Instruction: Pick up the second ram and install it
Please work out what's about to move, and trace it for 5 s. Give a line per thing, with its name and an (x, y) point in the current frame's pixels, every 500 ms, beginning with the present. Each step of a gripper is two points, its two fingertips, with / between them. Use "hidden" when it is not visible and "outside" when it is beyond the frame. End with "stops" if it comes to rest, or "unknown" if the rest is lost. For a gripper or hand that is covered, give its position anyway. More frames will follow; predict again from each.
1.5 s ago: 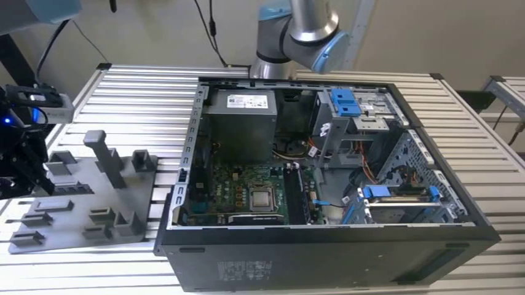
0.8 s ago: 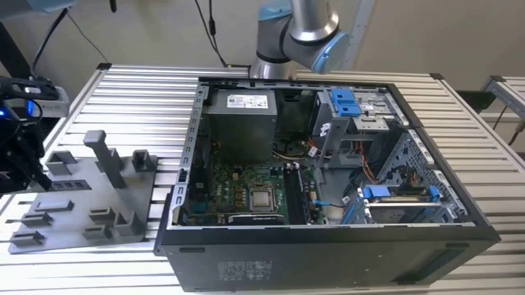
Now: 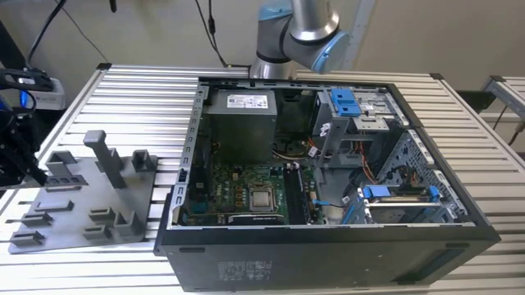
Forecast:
black RAM stick: (37, 181) (33, 176) (30, 172) (26, 167) (23, 163) (20, 160) (18, 158) (17, 157) (17, 157) (18, 154) (19, 151)
gripper: (40, 184)/(39, 187) (36, 180)/(35, 183) (32, 176)/(30, 178) (27, 171)/(26, 173) (22, 166)/(21, 168) (19, 163)/(18, 165) (18, 161)/(16, 163) (17, 161)/(16, 163) (20, 161)/(18, 163) (24, 160)/(23, 162) (18, 155)/(17, 157)

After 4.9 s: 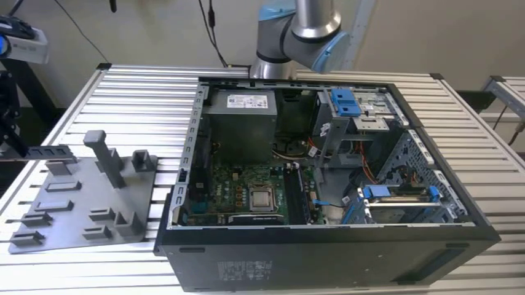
black RAM stick: (20, 152) (16, 147) (12, 142) (11, 138) (21, 138) (30, 138) (40, 138) (52, 138) (68, 138) (84, 138) (100, 138)
gripper: (20, 156)/(18, 159) (11, 147)/(10, 150) (5, 142)/(4, 144) (6, 141)/(5, 144) (15, 141)/(14, 144) (25, 141)/(24, 144) (36, 141)/(35, 144) (51, 141)/(50, 143) (69, 141)/(68, 143) (86, 140)/(85, 143) (103, 140)/(102, 142)

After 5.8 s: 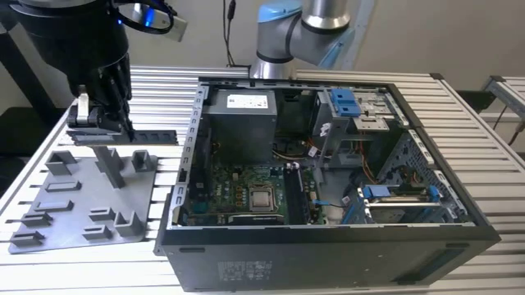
black RAM stick: (124, 138) (137, 138) (148, 138) (164, 138) (179, 138) (192, 138) (205, 138) (216, 138) (224, 138) (231, 138) (239, 138)
gripper: (126, 140)/(126, 142) (141, 139)/(140, 142) (155, 139)/(155, 142) (169, 139)/(169, 141) (183, 139)/(183, 141) (196, 138)/(195, 141) (208, 138)/(208, 141) (218, 138)/(218, 140) (226, 138)/(226, 140) (233, 138)/(234, 140) (241, 138)/(241, 140)

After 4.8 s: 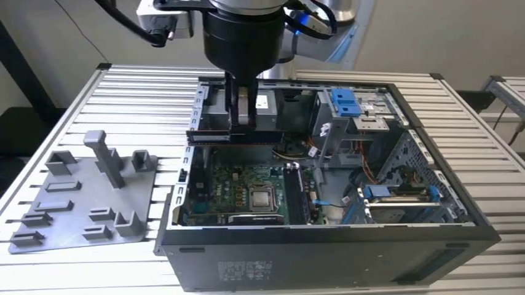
black RAM stick: (235, 138) (243, 138) (251, 138) (259, 138) (267, 138) (276, 138) (284, 138) (292, 138) (300, 138) (307, 138) (313, 138)
gripper: (238, 138)/(238, 140) (246, 138)/(246, 140) (254, 138)/(254, 140) (262, 137)/(262, 140) (270, 137)/(271, 140) (279, 137)/(279, 139) (287, 137)/(287, 139) (295, 137)/(295, 139) (303, 137)/(303, 139) (310, 137)/(311, 139) (315, 137)/(316, 139)

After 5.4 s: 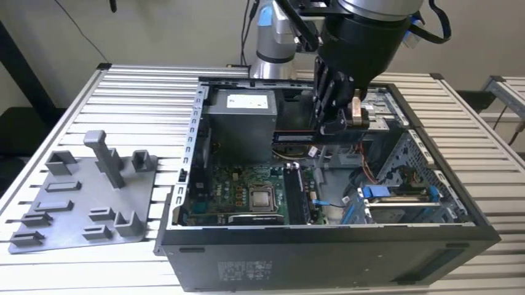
black RAM stick: (318, 138) (318, 135) (318, 133) (318, 131) (317, 128) (316, 125) (315, 121) (314, 118) (313, 115) (312, 111) (311, 107)
gripper: (319, 136)/(320, 139) (321, 136)/(321, 139) (321, 135)/(321, 137) (319, 130)/(320, 132) (318, 126)/(318, 128) (317, 123)/(317, 125) (315, 120)/(316, 122) (314, 116)/(315, 118) (313, 112)/(314, 114) (312, 109)/(312, 110) (311, 105)/(311, 107)

